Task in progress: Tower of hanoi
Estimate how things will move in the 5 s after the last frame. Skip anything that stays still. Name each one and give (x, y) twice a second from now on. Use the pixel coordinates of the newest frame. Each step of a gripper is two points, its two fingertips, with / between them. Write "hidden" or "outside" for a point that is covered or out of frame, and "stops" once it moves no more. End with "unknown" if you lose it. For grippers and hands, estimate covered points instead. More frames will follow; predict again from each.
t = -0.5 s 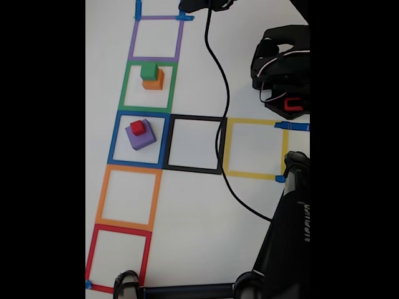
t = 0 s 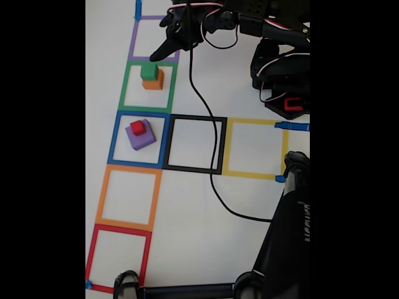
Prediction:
robot gripper: (150, 59)/(160, 25) (147, 69)/(155, 35) (144, 79)/(151, 45) (143, 82)/(150, 49) (143, 84)/(150, 52) (143, 85)/(150, 54) (143, 84)/(149, 56) (143, 84)/(148, 59) (144, 82)/(148, 61) (144, 80)/(148, 62) (140, 80)/(143, 62)

